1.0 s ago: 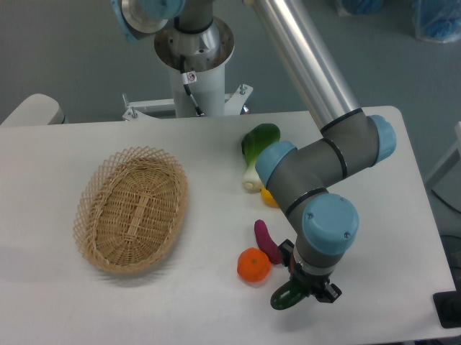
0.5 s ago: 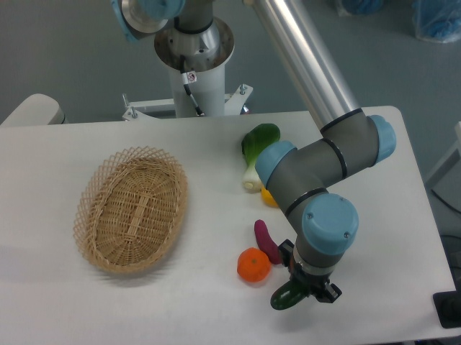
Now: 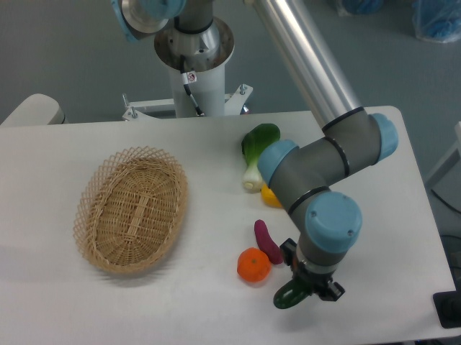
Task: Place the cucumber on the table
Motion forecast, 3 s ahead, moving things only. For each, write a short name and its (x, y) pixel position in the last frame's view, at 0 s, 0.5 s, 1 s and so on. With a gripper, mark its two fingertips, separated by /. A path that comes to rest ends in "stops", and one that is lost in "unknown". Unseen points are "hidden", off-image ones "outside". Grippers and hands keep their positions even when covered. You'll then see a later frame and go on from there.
dark green cucumber: (297, 290) (327, 272) (337, 260) (336, 248) (324, 241) stops
gripper: (306, 289)/(299, 281) (333, 270)/(325, 264) (350, 257)/(342, 252) (346, 245)/(338, 239) (338, 243)/(318, 226) (352, 248)/(320, 222) (342, 228)/(318, 197)

